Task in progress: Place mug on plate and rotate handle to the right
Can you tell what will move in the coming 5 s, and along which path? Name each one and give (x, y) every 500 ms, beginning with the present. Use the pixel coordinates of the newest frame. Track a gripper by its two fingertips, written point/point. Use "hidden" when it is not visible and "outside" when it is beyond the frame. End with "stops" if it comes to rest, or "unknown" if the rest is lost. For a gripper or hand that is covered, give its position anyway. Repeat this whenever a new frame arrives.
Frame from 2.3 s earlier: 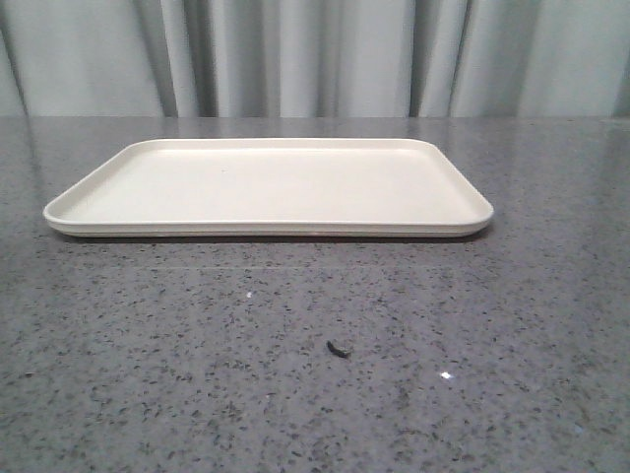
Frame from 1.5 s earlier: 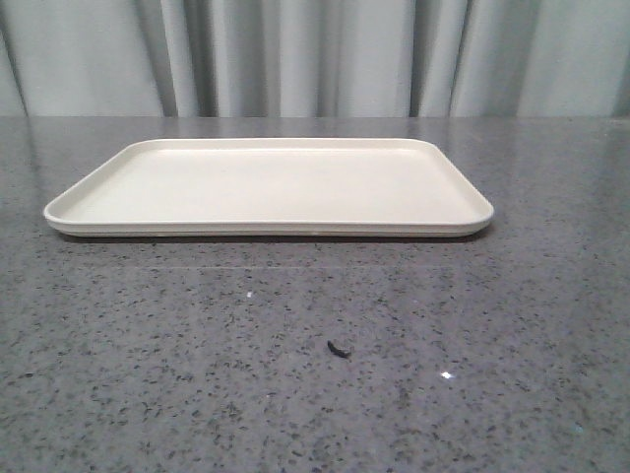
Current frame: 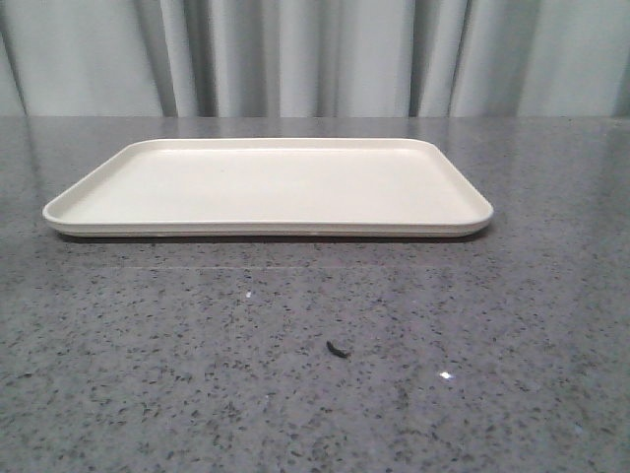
white smiley mug with black handle: hidden hidden hidden hidden hidden hidden hidden (265, 73) (274, 126) (267, 132) (265, 139)
left gripper: outside outside outside outside outside outside outside (219, 53)/(230, 53) (228, 106)/(240, 107) (225, 111)/(237, 112) (223, 117)/(235, 118)

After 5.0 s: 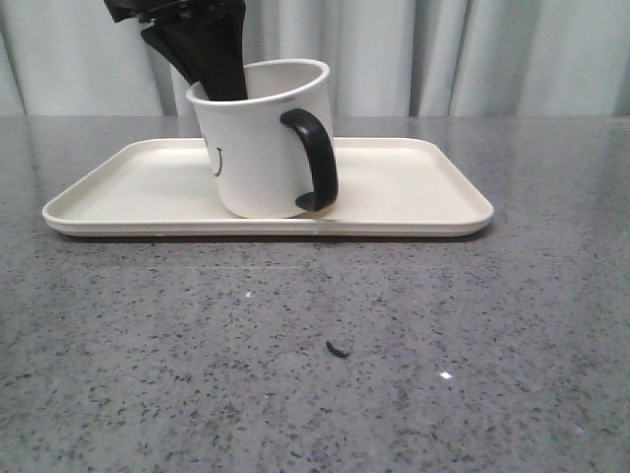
white smiley mug with black handle: (265, 139) (273, 149) (273, 149) (273, 149) (273, 149) (273, 149) (273, 149) (273, 149) (273, 149) (282, 144) (274, 83)
left gripper: (223, 117)/(235, 118) (215, 97)/(247, 96) (223, 15)/(259, 14) outside outside outside outside outside outside outside outside
right gripper: outside outside outside outside outside outside (343, 43)/(380, 42) (327, 66)/(364, 66) (311, 88)/(348, 91) (305, 139)/(320, 140) (297, 102)/(311, 103)

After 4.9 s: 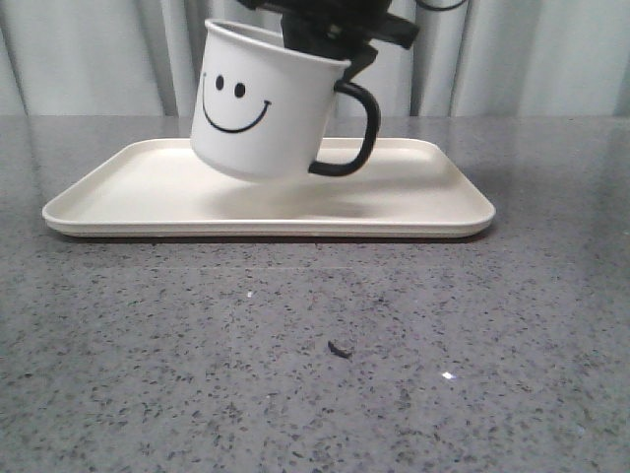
white smiley mug with black handle: (274, 103) (274, 2) (307, 58) (306, 126) (302, 134) (298, 142) (295, 145) (290, 149) stops
right gripper: (297, 102)/(311, 103) outside (308, 45)/(320, 44) (300, 115)/(312, 113) (296, 125)/(308, 123) (291, 134)/(303, 132) (286, 131)/(299, 127) (274, 117)/(292, 110) (263, 104)/(280, 95) outside outside

